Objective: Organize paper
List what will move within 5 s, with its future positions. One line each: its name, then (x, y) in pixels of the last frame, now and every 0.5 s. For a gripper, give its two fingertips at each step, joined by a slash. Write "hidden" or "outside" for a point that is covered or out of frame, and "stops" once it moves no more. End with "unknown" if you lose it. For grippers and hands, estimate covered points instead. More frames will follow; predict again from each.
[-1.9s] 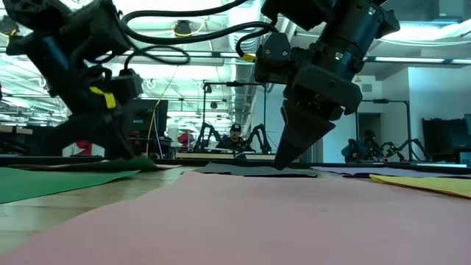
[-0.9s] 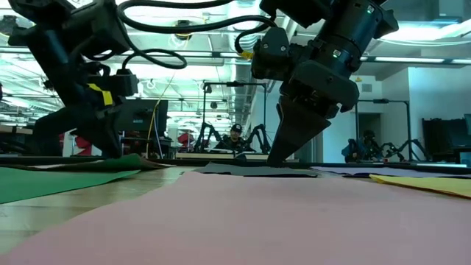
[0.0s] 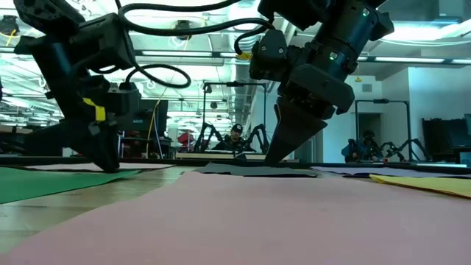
green paper sheet: (85, 169) (85, 169) (81, 166) (87, 160) (91, 156) (95, 154) (96, 152) (98, 151) (99, 151) (95, 151) (94, 150)
pink paper sheet: (97, 166) (97, 166) (90, 163) hidden hidden hidden hidden hidden (108, 152) stops
left gripper: (110, 172)/(117, 169) (110, 172)/(116, 170) (105, 165)/(110, 163) (111, 146)/(115, 144) (115, 139)/(119, 137) (121, 135)/(125, 133) (123, 134)/(128, 132) stops
right gripper: (269, 166)/(265, 162) (269, 166)/(265, 162) (266, 163)/(261, 160) (239, 144)/(235, 140) (189, 105)/(186, 100) (154, 112)/(151, 109) (142, 121)/(137, 114) (145, 132)/(141, 124) (147, 138)/(145, 133) (148, 138)/(147, 134) (150, 141)/(152, 142)

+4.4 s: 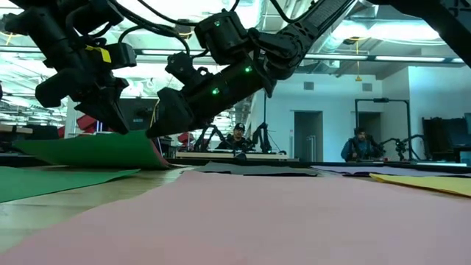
green paper sheet: (96, 151) (94, 150) (93, 150) (92, 149) (105, 147) (106, 142) (106, 120) (97, 109) (68, 107) (50, 115) (33, 124)
pink paper sheet: (106, 152) (105, 152) (105, 152) (105, 152) (116, 151) (115, 150) (112, 147) (110, 146) hidden hidden (112, 146)
left gripper: (124, 134)/(128, 132) (124, 133)/(129, 131) (125, 133)/(130, 131) (126, 132)/(130, 130) (127, 132)/(131, 130) (131, 119)/(135, 116) (130, 67)/(134, 64) (117, 40)/(121, 38) (57, 32)/(63, 29) outside outside
right gripper: (148, 137)/(146, 132) (150, 140)/(151, 140) (151, 144)/(157, 148) (153, 147)/(162, 156) (145, 143)/(159, 157) (145, 129)/(161, 155) (142, 118)/(164, 148) (140, 105)/(158, 132) (140, 108)/(157, 132) (139, 121)/(147, 131) (138, 133)/(137, 129)

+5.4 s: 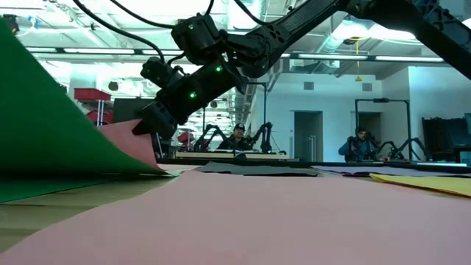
green paper sheet: (31, 129) (30, 143) (35, 155) (41, 167) (48, 179) stops
pink paper sheet: (109, 146) (107, 146) (106, 146) (106, 146) (105, 146) (127, 118) (149, 89) (171, 60) (217, 47) (274, 45) (312, 44)

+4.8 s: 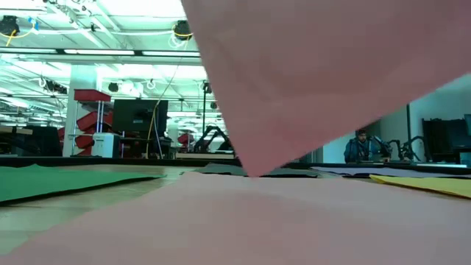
pink paper sheet: (316, 48) (304, 39) (249, 34) (206, 83) (228, 125) (212, 156) (268, 159) (283, 169) (286, 178) (280, 175) (277, 184)
right gripper: outside outside outside outside outside outside (306, 24)/(311, 21) (315, 47)/(319, 45) (325, 68)/(328, 66) (321, 66)/(325, 63) (321, 96)/(325, 94)

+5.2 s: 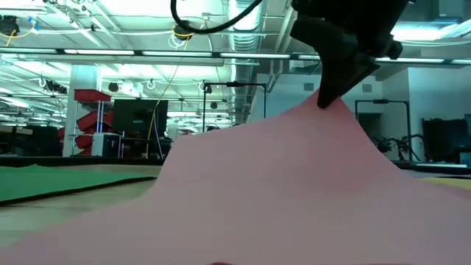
pink paper sheet: (276, 188) (271, 185) (271, 191) (272, 193) (272, 196) (271, 202) (265, 210) stops
left gripper: outside outside outside outside outside outside (52, 80)/(58, 75) (94, 110)/(100, 106) (129, 129)/(134, 125) (163, 147)/(169, 144) (184, 161)/(189, 159)
right gripper: (321, 108)/(325, 106) (319, 113)/(323, 110) (322, 124)/(326, 121) (328, 123)/(332, 121) (331, 124)/(335, 122) (331, 126)/(336, 124) (339, 132)/(344, 131) (370, 164)/(375, 162) (371, 164)/(372, 162) (373, 165)/(370, 162) (373, 174)/(368, 171)

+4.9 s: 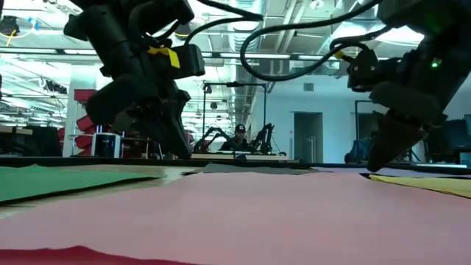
green paper sheet: (48, 179) (48, 179) (48, 179) (48, 179) (44, 179) (37, 178) stops
left gripper: (185, 159)/(190, 156) (181, 170)/(186, 168) (181, 178)/(187, 175) (179, 178)/(185, 175) (165, 178)/(171, 175) (144, 174)/(150, 172) (139, 166)/(145, 163) (138, 131)/(135, 139) (144, 56)/(118, 92) (152, 46)/(116, 83) (127, 55)/(89, 85)
right gripper: (373, 172)/(368, 169) (373, 180)/(366, 177) (371, 180)/(365, 177) (370, 180)/(363, 177) (369, 180)/(362, 177) (370, 180)/(363, 177) (371, 180)/(364, 177) (366, 163)/(361, 160) (352, 119)/(355, 118) (341, 69)/(378, 85) (369, 54)/(408, 78)

